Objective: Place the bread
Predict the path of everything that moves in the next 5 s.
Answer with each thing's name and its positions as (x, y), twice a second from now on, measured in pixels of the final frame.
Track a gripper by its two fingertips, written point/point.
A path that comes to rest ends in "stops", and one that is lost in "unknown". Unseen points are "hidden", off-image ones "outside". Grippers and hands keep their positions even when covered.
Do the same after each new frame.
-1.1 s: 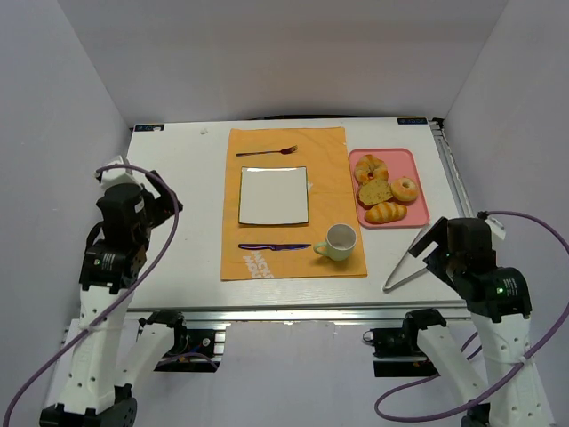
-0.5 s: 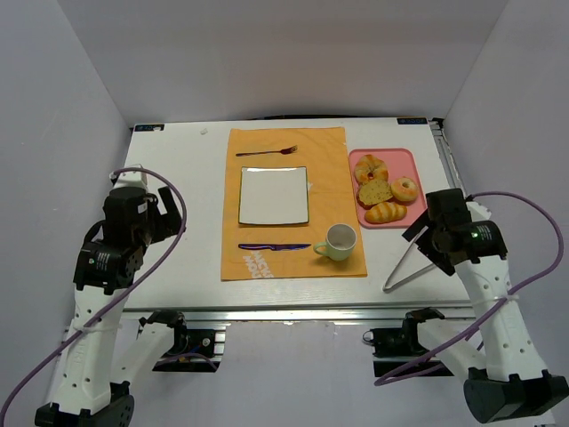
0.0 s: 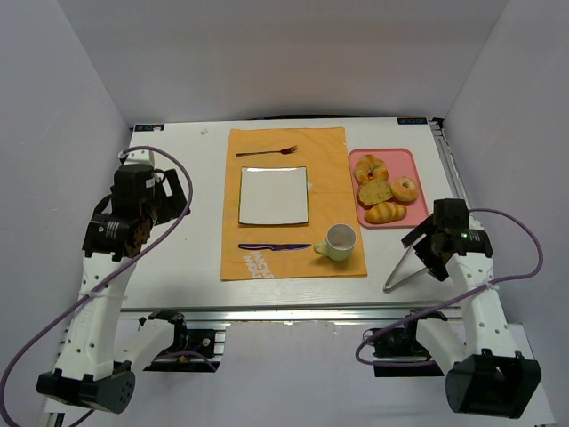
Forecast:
round bagel: (405, 189) (405, 189) (405, 189) (405, 189) (405, 189) (405, 189) (405, 189) (405, 189) (405, 189) (407, 188) (391, 162)
metal tongs: (416, 262) (416, 262) (416, 262) (416, 263) (427, 245) (429, 213) (416, 200) (416, 197) (416, 198) (414, 198) (403, 177)
robot's left gripper: (149, 210)/(182, 201) (149, 207)/(182, 198) (147, 207)/(181, 198) (147, 207)/(181, 198) (151, 205)/(185, 199) (157, 186)/(192, 181) (157, 178)/(192, 173) stops
robot's right gripper: (408, 247)/(430, 270) (406, 254)/(427, 274) (404, 254)/(424, 274) (403, 256)/(424, 275) (416, 250)/(429, 261) (420, 216)/(435, 226) (403, 203)/(416, 214) (413, 193)/(421, 207) (410, 194)/(417, 209) (409, 203)/(412, 210) (422, 177)/(425, 183)

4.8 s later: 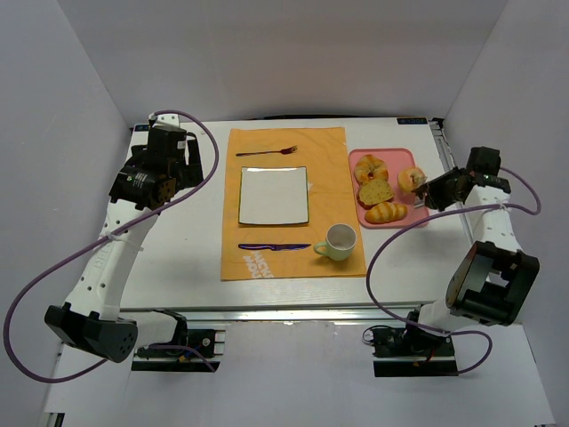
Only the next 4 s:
round bagel: (412, 180) (354, 130) (270, 191) (262, 202) stops
metal tongs: (418, 190) (375, 152) (294, 196) (285, 205) (281, 191) (405, 185) (421, 260) (419, 266) (416, 266)
robot's left gripper: (156, 178)/(191, 174) (155, 176)/(190, 172) (151, 178)/(187, 174) (150, 179)/(185, 174) (151, 180)/(186, 175) (167, 178)/(202, 176) (194, 177)/(229, 180) (188, 178)/(223, 181) (190, 170)/(226, 172)
robot's right gripper: (415, 192)/(417, 198) (368, 154)/(373, 158) (288, 203)/(294, 203) (277, 213)/(289, 214) (275, 198)/(293, 198) (385, 170)/(400, 181) (413, 262)/(426, 275) (401, 260)/(423, 279) (432, 203)/(455, 229)

